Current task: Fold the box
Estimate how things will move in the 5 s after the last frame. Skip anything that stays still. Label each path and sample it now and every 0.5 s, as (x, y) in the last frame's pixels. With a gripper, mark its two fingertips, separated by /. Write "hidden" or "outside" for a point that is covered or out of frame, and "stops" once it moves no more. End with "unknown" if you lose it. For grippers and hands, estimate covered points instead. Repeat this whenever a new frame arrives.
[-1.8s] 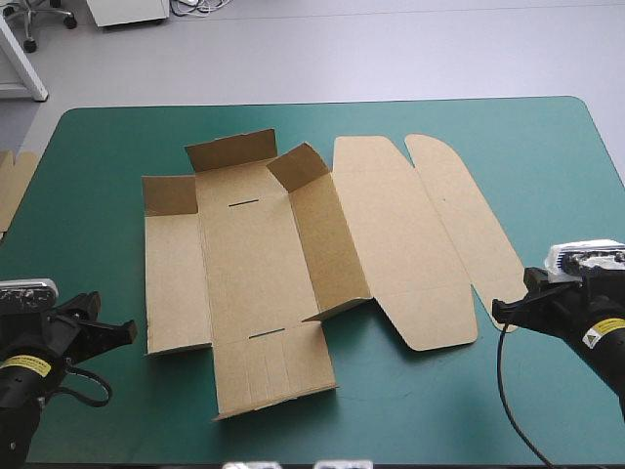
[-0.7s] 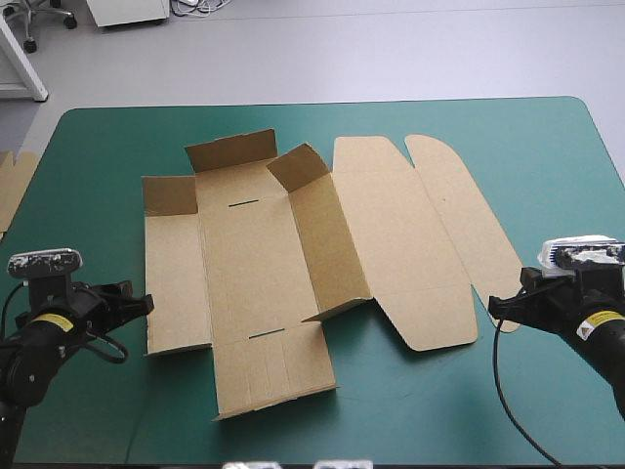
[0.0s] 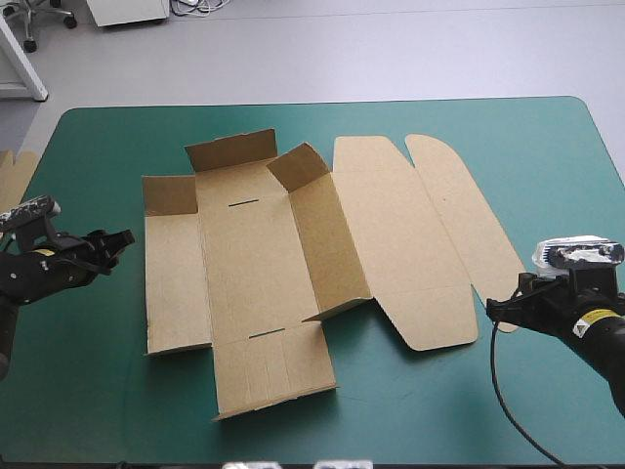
brown cardboard box: (325, 260) (325, 260) (325, 260) (325, 260) (325, 260) (326, 260) (327, 260) (328, 261) (330, 258) (341, 282) (355, 318)
left gripper: (121, 238)/(123, 246) (142, 230)/(144, 249) (152, 247)/(144, 268) (158, 264)/(144, 284) (167, 271)/(151, 291) (190, 272)/(173, 292) (204, 284)/(188, 303) (202, 295)/(195, 304) (195, 288)/(192, 292) (201, 270)/(199, 272) (215, 248)/(211, 248)
right gripper: (520, 279)/(524, 276) (520, 284)/(525, 281) (522, 288)/(527, 284) (524, 290)/(529, 286) (524, 290)/(529, 286) (524, 290)/(529, 286) (524, 291)/(529, 287) (524, 291)/(529, 287) (524, 291)/(529, 287) (532, 293)/(536, 289) (542, 296)/(547, 292)

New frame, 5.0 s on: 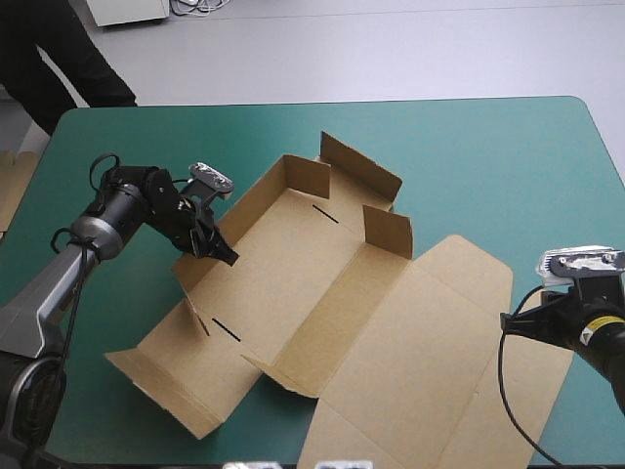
brown cardboard box: (356, 320) (332, 296) (316, 295) (318, 322) (315, 337) (303, 348) stops
left gripper: (215, 250)/(211, 250) (216, 212)/(212, 210) (226, 198)/(223, 194) (247, 216)/(245, 211) (248, 230)/(247, 224) (240, 239)/(239, 233) (243, 242)/(242, 236) (247, 245)/(246, 239) stops
right gripper: (542, 296)/(547, 292) (541, 297)/(546, 293) (541, 297)/(546, 293) (538, 298)/(543, 294) (529, 299)/(534, 296) (514, 282)/(518, 278) (490, 241)/(492, 237) (466, 200)/(467, 195) (447, 174)/(447, 169) (424, 180)/(424, 175) (423, 197)/(423, 192)

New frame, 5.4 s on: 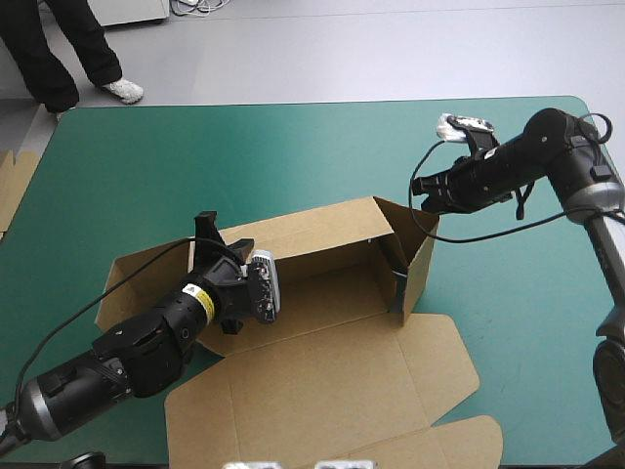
right gripper: (422, 209)/(422, 204) (415, 246)/(414, 241) (405, 258)/(404, 253) (399, 263)/(399, 257) (398, 265)/(397, 259) (392, 267)/(391, 261) (378, 272)/(377, 267) (366, 276)/(365, 270) (361, 276)/(360, 271) (365, 266)/(369, 260) (372, 252)/(383, 246)

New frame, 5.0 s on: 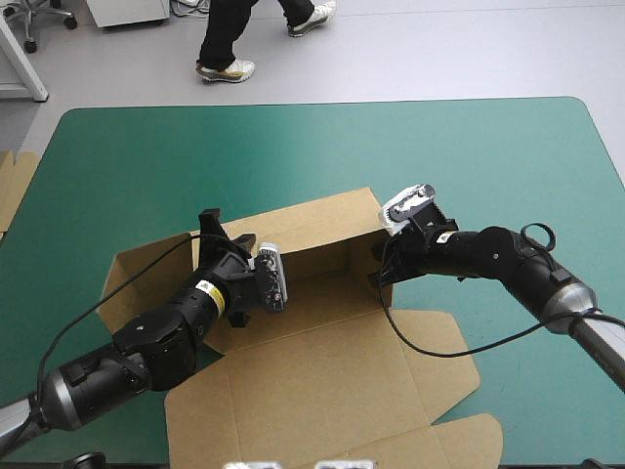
brown cardboard box: (305, 350) (298, 348) (291, 346) (301, 346) (327, 337) (338, 326) (328, 315) (324, 311) (331, 313) (338, 317) (343, 321)
left gripper: (252, 241)/(251, 235) (257, 241)/(249, 223) (267, 248)/(251, 213) (278, 264)/(265, 221) (241, 200)/(212, 148) (206, 196)/(163, 147) (164, 203)/(107, 173) (131, 195)/(75, 181) (117, 185)/(79, 173) (107, 174)/(87, 167) (103, 166)/(97, 163)
right gripper: (372, 252)/(384, 245) (376, 249)/(383, 245) (377, 249)/(383, 246) (379, 246)/(384, 243) (389, 225)/(395, 222) (396, 209)/(403, 206) (388, 200)/(395, 197) (384, 197)/(391, 194) (379, 198)/(388, 196) (372, 194)/(384, 190) (366, 183)/(384, 178)

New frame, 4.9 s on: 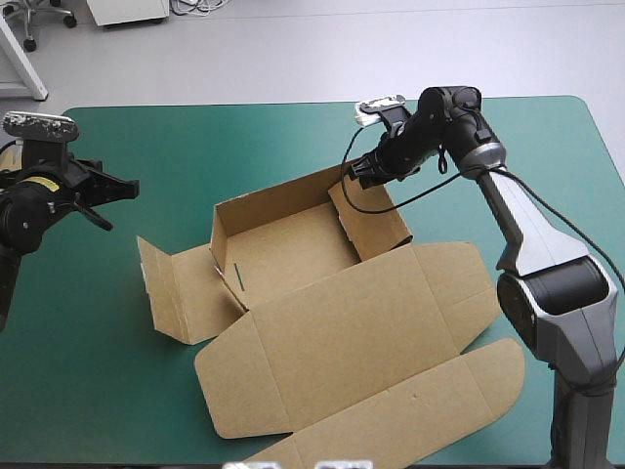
brown cardboard box: (343, 321) (343, 321) (343, 321) (343, 321) (343, 310) (344, 292) (347, 269) (357, 239) (351, 236) (348, 236) (346, 235)
left gripper: (103, 166)/(97, 163) (103, 166)/(97, 163) (103, 166)/(98, 163) (104, 166)/(98, 163) (105, 166)/(99, 163) (106, 166)/(100, 163) (108, 166)/(102, 163) (117, 163)/(112, 160) (133, 160)/(129, 157) (143, 162)/(140, 158) (171, 168)/(169, 163)
right gripper: (364, 186)/(382, 180) (370, 190)/(391, 183) (375, 211)/(401, 202) (373, 218)/(400, 208) (383, 212)/(406, 203) (401, 197)/(417, 191) (423, 179)/(432, 175) (449, 155)/(458, 152) (447, 149)/(457, 146) stops

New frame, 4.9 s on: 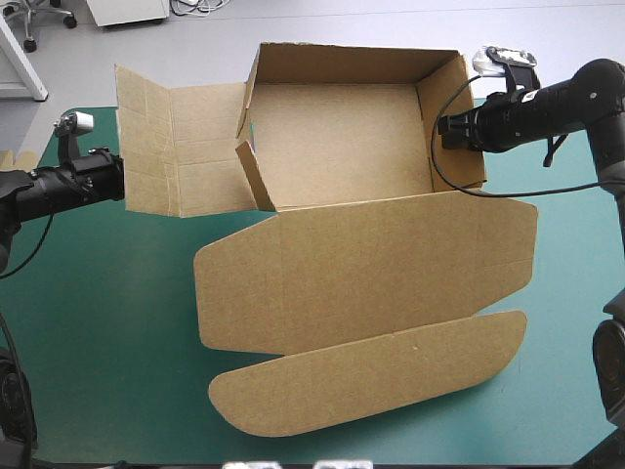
brown cardboard box: (343, 234) (353, 237) (362, 242) (367, 251) (365, 264) (363, 271) (364, 272) (365, 275) (378, 278) (371, 278) (360, 272)
left gripper: (162, 168)/(160, 163) (195, 167)/(193, 162) (217, 164)/(216, 159) (236, 164)/(235, 158) (254, 174)/(254, 168) (268, 179)/(268, 172) (274, 174)/(273, 167) (271, 172)/(271, 165) (274, 183)/(271, 174) (273, 195)/(260, 193) (260, 188)/(249, 190)
right gripper: (443, 146)/(453, 143) (448, 147)/(457, 144) (446, 151)/(456, 148) (439, 157)/(449, 154) (429, 165)/(438, 162) (423, 170)/(433, 167) (422, 171)/(432, 168) (421, 175)/(431, 172) (426, 177)/(435, 174) (422, 176)/(431, 173) (420, 176)/(429, 173)

